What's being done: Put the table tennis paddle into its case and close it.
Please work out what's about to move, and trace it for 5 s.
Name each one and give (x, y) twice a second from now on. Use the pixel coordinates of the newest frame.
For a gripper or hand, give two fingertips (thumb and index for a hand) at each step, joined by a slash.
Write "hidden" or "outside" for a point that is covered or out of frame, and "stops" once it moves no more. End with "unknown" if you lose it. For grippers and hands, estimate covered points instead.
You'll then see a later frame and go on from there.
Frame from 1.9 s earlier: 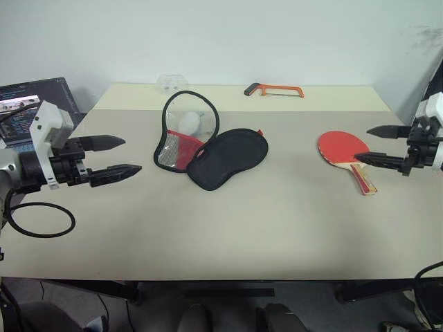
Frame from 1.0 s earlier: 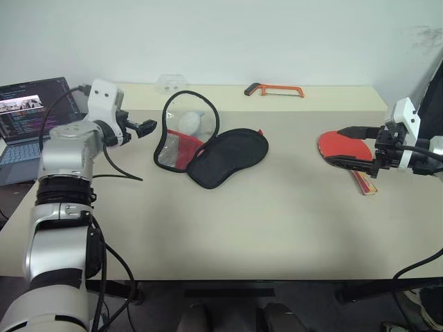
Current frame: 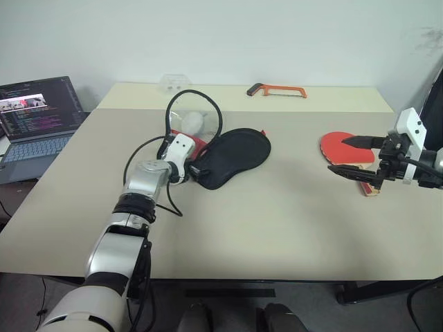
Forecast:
red and black paddle case: (212, 143) (219, 143) (238, 145) (250, 147) (236, 138) (240, 133) (245, 139) (250, 143) (247, 144) (245, 145) (241, 145)
blue and white plush keychain: (193, 123) (197, 124) (206, 124) (224, 129) (215, 124) (211, 120) (211, 121) (211, 122) (208, 123) (206, 123) (202, 123)
left gripper: (210, 172)/(191, 160) (212, 173)/(197, 163) (232, 172)/(223, 166) (249, 173)/(242, 169) (244, 162)/(238, 159) (250, 149)/(245, 147) (253, 156)/(247, 154) (255, 164)/(241, 159) (228, 169)/(212, 156) (200, 174)/(184, 154) (179, 183)/(162, 158)
right gripper: (327, 167)/(341, 141) (328, 166)/(342, 140) (328, 166)/(342, 140) (332, 168)/(347, 142) (335, 169)/(350, 142) (336, 169)/(351, 140) (335, 169)/(350, 140) (331, 168)/(347, 141) (311, 162)/(330, 143) (290, 157)/(313, 146) (273, 161)/(296, 152)

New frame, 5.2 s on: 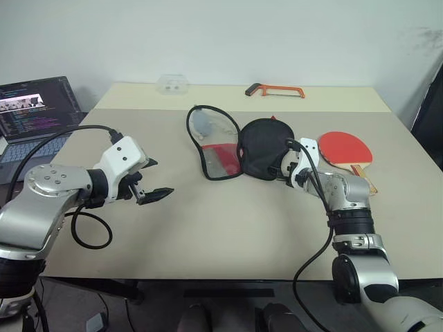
red and black paddle case: (239, 145) (233, 145) (237, 145) (248, 150) (249, 151) stops
red table tennis paddle: (347, 156) (342, 154) (344, 155) (344, 154) (342, 154) (342, 154) (342, 154) (341, 154) (341, 154) (324, 146) (297, 133)
left gripper: (174, 190)/(158, 163) (179, 207)/(163, 182) (179, 209)/(163, 183) (181, 207)/(165, 181) (182, 206)/(167, 180) (187, 203)/(173, 176) (193, 195)/(181, 167) (197, 195)/(184, 166) (194, 196)/(181, 168) (192, 196)/(179, 167) (190, 196)/(177, 167)
right gripper: (269, 169)/(288, 156) (267, 171)/(277, 165) (271, 170)/(276, 168) (294, 172)/(298, 169) (298, 170)/(301, 167) (318, 167)/(330, 161) (343, 162)/(365, 153) (344, 163)/(368, 154) (335, 169)/(359, 162) (317, 162)/(338, 157) (292, 150)/(308, 146)

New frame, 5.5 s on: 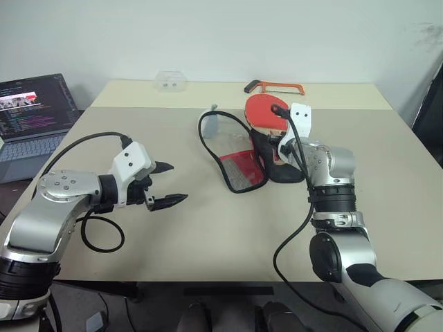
red and black paddle case: (253, 152) (249, 152) (248, 151) (248, 151) (248, 151) (250, 152) (253, 152) (262, 151) (283, 147) (288, 149) (289, 150)
red table tennis paddle: (269, 120) (267, 134) (270, 140) (273, 142) (273, 142) (275, 143) (279, 143) (282, 143) (287, 144) stops
blue and white plush keychain: (208, 124) (204, 124) (203, 124) (204, 124) (204, 124) (205, 124) (209, 124) (212, 124) (217, 123) stops
left gripper: (188, 196)/(174, 167) (184, 200)/(169, 172) (180, 201)/(164, 173) (181, 201)/(165, 174) (181, 201)/(165, 174) (176, 194)/(159, 168) (180, 176)/(166, 157) (214, 159)/(205, 145) (264, 149)/(248, 126) (284, 149)/(266, 123) (235, 160)/(218, 135)
right gripper: (267, 138)/(278, 136) (267, 152)/(278, 149) (269, 158)/(280, 154) (272, 160)/(282, 157) (271, 162)/(284, 158) (274, 152)/(296, 146) (284, 151)/(303, 137) (284, 165)/(300, 141) (290, 151)/(309, 128) (298, 139)/(319, 120) (307, 136)/(319, 138)

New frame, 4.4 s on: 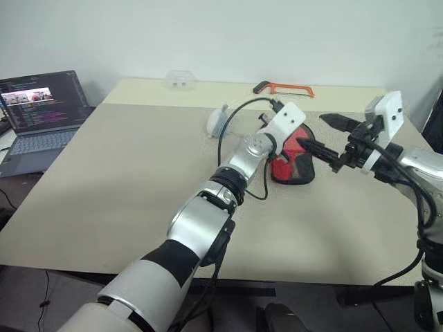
red and black paddle case: (288, 149) (289, 150) (286, 149) (283, 149) (278, 149) (274, 148) (272, 149) (261, 175) (249, 204) (247, 218) (247, 220)
red table tennis paddle: (287, 145) (289, 145) (286, 144) (283, 144) (278, 143) (274, 143) (272, 144) (260, 169) (249, 197) (246, 210) (246, 212)
blue and white plush keychain: (218, 122) (220, 123) (217, 123) (214, 124) (209, 124) (206, 124) (206, 123) (211, 135) (219, 150) (219, 160) (219, 161)
left gripper: (294, 147)/(276, 121) (245, 157)/(228, 133) (207, 171)/(192, 148) (206, 194)/(192, 166) (203, 193)/(190, 165) (203, 192)/(190, 165) (203, 192)/(190, 165) (202, 197)/(191, 169) (202, 202)/(192, 173) stops
right gripper: (296, 139)/(319, 116) (305, 137)/(319, 134) (311, 142)/(318, 152) (303, 158)/(305, 173) (292, 157)/(295, 173) (282, 157)/(286, 172) (281, 167)/(284, 173) (271, 198)/(272, 203) (260, 233)/(259, 238) (258, 249)/(257, 255) (258, 252)/(257, 259)

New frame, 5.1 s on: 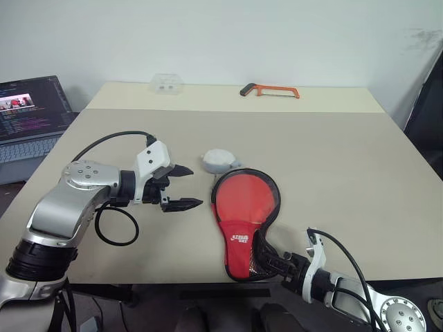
red and black paddle case: (246, 221) (252, 223) (256, 224) stops
red table tennis paddle: (246, 212) (251, 214) (255, 214) stops
blue and white plush keychain: (219, 161) (226, 160) (230, 160) (230, 160) (230, 158) (233, 157) (240, 149) (265, 141) (275, 149) (261, 145) (259, 147)
white handheld controller: hidden hidden hidden hidden hidden hidden (13, 123) (43, 144) (31, 172) hidden hidden
left gripper: (204, 201)/(194, 173) (207, 193)/(196, 165) (215, 151)/(199, 127) (235, 156)/(223, 135) (234, 170)/(226, 149) (239, 165)/(233, 151) (245, 157)/(239, 145) (270, 146)/(267, 136) (279, 155)/(277, 144) (272, 154)/(269, 133) (270, 151)/(261, 126)
right gripper: (258, 253)/(257, 259) (264, 253)/(263, 263) (264, 191)/(280, 166) (235, 204)/(254, 188) (232, 207)/(253, 189) (235, 206)/(256, 189) (237, 208)/(257, 191) (231, 213)/(250, 194) (227, 216)/(248, 196) (224, 218)/(245, 196) (242, 215)/(260, 190)
human hand on the left: outside outside outside outside outside outside outside (33, 171)/(70, 130) (13, 189)/(64, 150) (0, 169)/(19, 135) outside

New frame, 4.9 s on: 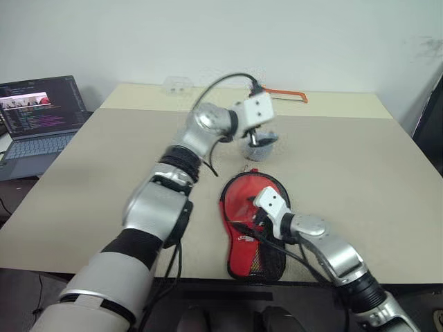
red and black paddle case: (255, 224) (257, 224) (254, 224) (253, 224) (252, 224) (251, 224) (251, 224) (253, 224) (255, 224) (262, 224) (266, 225)
red table tennis paddle: (255, 214) (257, 214) (254, 214) (253, 214) (251, 214) (251, 214) (251, 214) (252, 214) (254, 214) (262, 214) (266, 215)
blue and white plush keychain: (258, 147) (261, 147) (256, 147) (255, 148) (255, 148) (254, 149) (252, 149) (257, 148) (267, 146) (288, 148) (307, 160)
left gripper: (278, 139)/(267, 115) (249, 191)/(244, 165) (264, 208)/(253, 185) (261, 209)/(250, 187) (258, 210)/(246, 188) (258, 210)/(246, 189) (257, 210)/(246, 189) (258, 210)/(247, 189) (260, 210)/(249, 189) (266, 211)/(255, 189) (269, 212)/(258, 190)
right gripper: (227, 222)/(247, 199) (284, 183)/(297, 158) (268, 142)/(288, 126) (254, 149)/(274, 133) (241, 157)/(261, 140) (236, 161)/(257, 143) (240, 157)/(254, 145) (249, 154)/(260, 144) (260, 152)/(271, 142) (282, 154)/(292, 144) (304, 165)/(311, 154)

